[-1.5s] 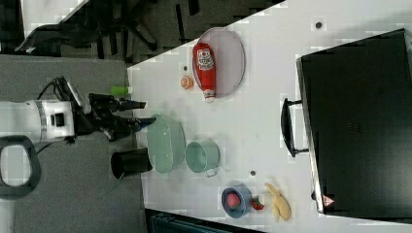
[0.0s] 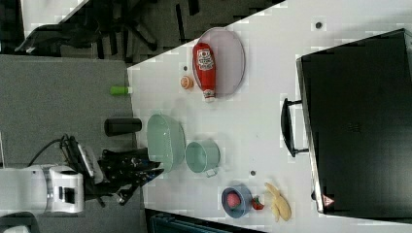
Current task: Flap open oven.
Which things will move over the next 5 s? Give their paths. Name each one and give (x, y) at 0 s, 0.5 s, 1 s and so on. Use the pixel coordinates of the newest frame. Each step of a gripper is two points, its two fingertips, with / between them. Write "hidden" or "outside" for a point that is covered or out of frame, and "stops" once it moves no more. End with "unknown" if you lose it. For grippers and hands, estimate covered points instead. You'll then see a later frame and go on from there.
oven door with black handle: (304, 130) (304, 130) (304, 130) (304, 130) (304, 130) (304, 130) (302, 129) (297, 128) (292, 126) stops
black two-finger gripper: (164, 171)/(160, 163) (210, 160)/(205, 154) (256, 148)/(249, 145) (289, 138)/(281, 136) (300, 133)/(292, 135) (304, 133)/(298, 135) (300, 131)/(297, 133) (291, 130)/(288, 131) (281, 129)/(279, 130) (266, 126)/(264, 127) (246, 123)/(243, 122)

